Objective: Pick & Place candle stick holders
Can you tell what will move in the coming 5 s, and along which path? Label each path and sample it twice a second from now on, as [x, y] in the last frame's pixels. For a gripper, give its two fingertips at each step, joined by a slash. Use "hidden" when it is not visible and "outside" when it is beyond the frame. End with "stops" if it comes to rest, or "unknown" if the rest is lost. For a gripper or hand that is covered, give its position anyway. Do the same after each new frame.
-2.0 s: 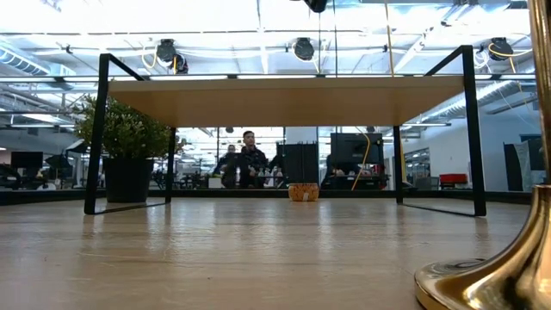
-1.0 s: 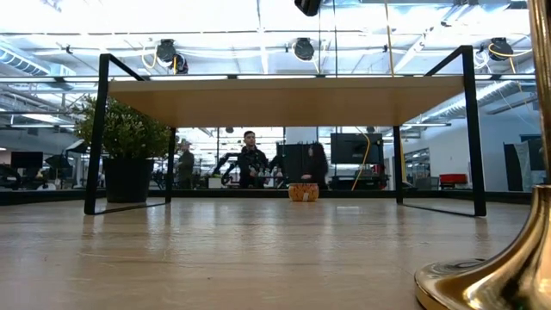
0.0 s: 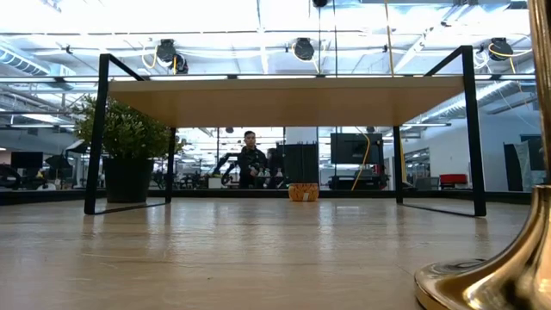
gold candlestick holder: hidden [286, 10] [281, 27] [276, 39] [261, 30] [257, 22] [270, 28] [283, 37] [289, 40] stops
robot's right gripper: outside outside [261, 12]/[262, 13] [267, 9]/[268, 9] outside outside outside outside outside stops

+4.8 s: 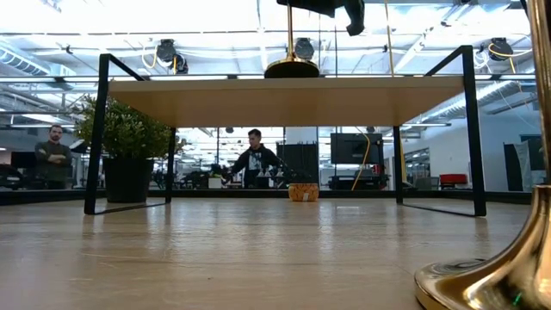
robot's right gripper: outside outside outside [268, 5]/[269, 8] [266, 4]/[270, 10] [266, 3]/[271, 10] [264, 0]/[269, 9] outside/[272, 15] outside outside outside

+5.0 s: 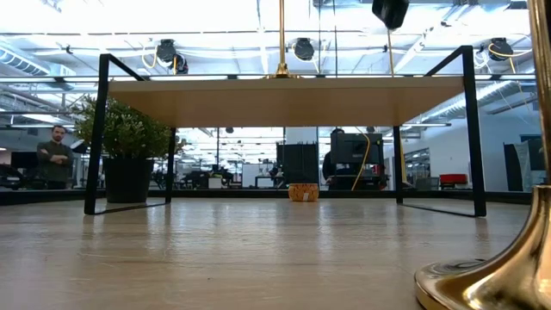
robot's right gripper: outside outside outside outside/[370, 19] outside outside stops

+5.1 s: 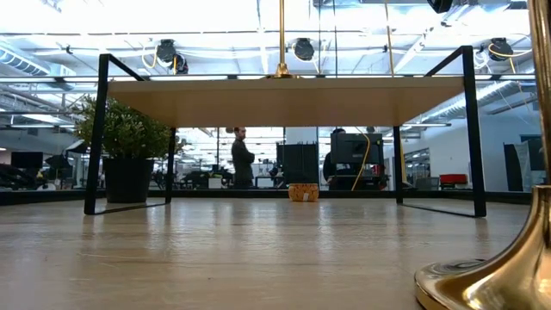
robot's left gripper: outside outside outside outside outside outside outside outside outside [10, 32]/outside outside

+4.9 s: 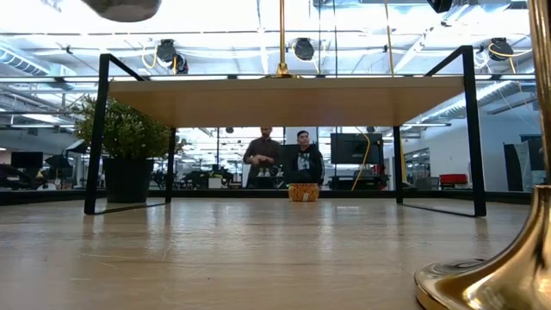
gray stone candle holder: [123, 4] [172, 11] [189, 49] [212, 81] [251, 72] [258, 77] hidden hidden hidden hidden hidden
robot's left gripper: [94, 2]/outside [152, 22]/[186, 6] [176, 56]/[201, 47] [207, 90]/[224, 78] [244, 88]/[259, 71] [249, 89]/[263, 72] [263, 93]/[276, 73] [271, 100]/[283, 80] stops
robot's right gripper: outside outside outside outside outside/[369, 4] outside stops

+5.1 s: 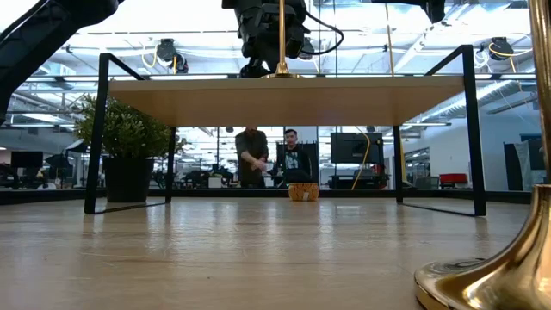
robot's left gripper: [271, 100]/[280, 81] [271, 100]/[280, 80] [271, 107]/[279, 88] [269, 112]/[279, 93] [269, 112]/[278, 94] [271, 112]/[282, 91] [280, 96]/[291, 74] [255, 80]/[264, 69] [246, 77]/[246, 77] [227, 85]/[227, 84] [239, 89]/[239, 89]

